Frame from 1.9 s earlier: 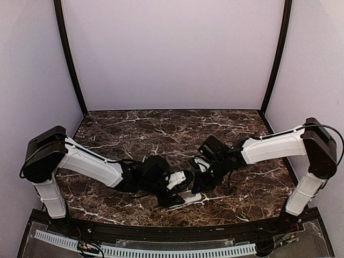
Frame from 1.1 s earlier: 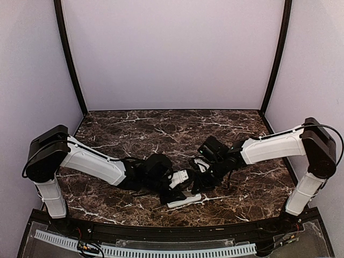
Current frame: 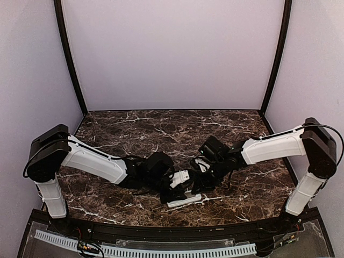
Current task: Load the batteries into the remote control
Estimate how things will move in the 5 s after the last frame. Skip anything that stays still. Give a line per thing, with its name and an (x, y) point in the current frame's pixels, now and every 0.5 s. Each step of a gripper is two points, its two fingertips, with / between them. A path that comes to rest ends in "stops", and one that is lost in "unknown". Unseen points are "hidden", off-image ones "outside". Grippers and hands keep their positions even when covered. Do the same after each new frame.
gray battery cover: (187, 195) (187, 194) (186, 190) (186, 184) (188, 184) (191, 185) (192, 190) (190, 193) (188, 195) stops
robot's left gripper: (184, 194)/(185, 199) (185, 195)/(186, 199) (183, 188)/(184, 193) (186, 183)/(187, 188) (185, 181)/(187, 191) (172, 189)/(177, 206) (173, 196)/(177, 207) (169, 204)/(175, 214) stops
robot's right gripper: (192, 193)/(194, 193) (194, 187)/(197, 187) (193, 185)/(202, 187) (190, 183)/(193, 185) (191, 183)/(191, 183) (196, 183)/(196, 184) (196, 188)/(196, 188) (192, 190)/(192, 190) (184, 196)/(184, 196) (185, 199)/(186, 199) (185, 199)/(185, 199)

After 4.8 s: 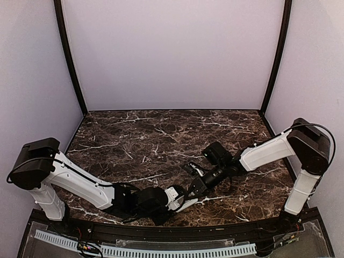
robot's left gripper: (167, 204)/(174, 213) (167, 204)/(174, 213) (167, 204)/(174, 213) (167, 204)/(174, 213) (166, 203)/(174, 214) (165, 200)/(174, 216) (179, 195)/(184, 205) (180, 199)/(183, 206) (181, 200)/(183, 205) stops

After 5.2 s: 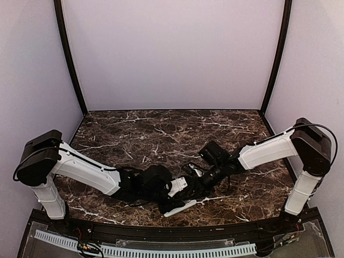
robot's right gripper: (184, 198)/(188, 198) (191, 195)/(196, 194) (190, 194)/(192, 194) (189, 198)/(191, 197) stops

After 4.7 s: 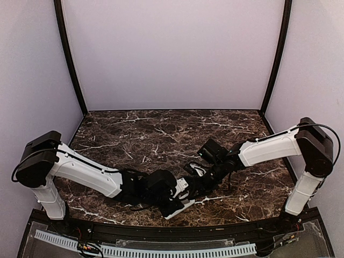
gray battery cover: (185, 199) (183, 190) (181, 180) (179, 174) (180, 173) (181, 176) (186, 186) (190, 193) (190, 192) (184, 192) (183, 199)
robot's left gripper: (178, 203)/(181, 207) (167, 200)/(170, 204) (170, 182)/(173, 188) (172, 173)/(175, 179) (173, 171)/(176, 177) (170, 175)/(181, 196) (156, 206)/(163, 224) (157, 207)/(164, 225) (160, 206)/(166, 223) (161, 207)/(168, 222) (160, 210)/(166, 223)
robot's right gripper: (189, 199)/(191, 198) (185, 189)/(191, 189) (180, 180)/(187, 183) (178, 171)/(180, 173) (178, 173)/(178, 174) (182, 174)/(183, 175) (191, 185)/(192, 185) (196, 190)/(197, 190) (195, 189)/(196, 189) (188, 190)/(189, 190) (188, 196)/(189, 197)

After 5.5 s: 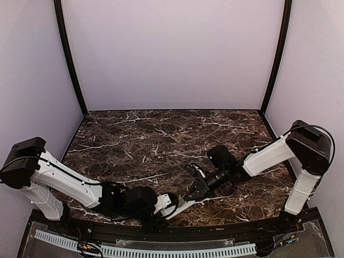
robot's left gripper: (161, 209)/(168, 225) (165, 208)/(171, 220) (166, 208)/(172, 219) stops
robot's right gripper: (185, 199)/(186, 199) (186, 200)/(186, 200) (187, 201)/(188, 202) (188, 201)/(188, 202) (188, 201)/(191, 202) (190, 199)/(195, 200) (193, 196)/(196, 196) (193, 195)/(195, 195) (194, 197)/(196, 197) (194, 198)/(194, 198) (193, 199)/(193, 199)

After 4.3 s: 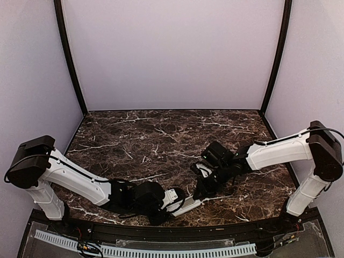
gray battery cover: (188, 202) (188, 203) (188, 204) (188, 205) (188, 206) (188, 207) (188, 208) stops
robot's left gripper: (169, 208)/(174, 218) (169, 208)/(174, 218) (169, 208)/(174, 218) (165, 205)/(173, 220) (156, 202)/(166, 220) (137, 180)/(154, 195) (118, 174)/(137, 185) (120, 177)/(135, 189) (124, 175)/(137, 189) (125, 176)/(139, 190) (131, 181)/(145, 196)
robot's right gripper: (194, 198)/(195, 198) (193, 199)/(193, 199) (192, 200)/(195, 199) (189, 194)/(189, 194) (185, 206)/(186, 206) (167, 199)/(174, 181) (176, 223)/(169, 205) (170, 212)/(168, 204) (168, 209)/(167, 194) (178, 198)/(182, 193) (189, 209)/(189, 209)

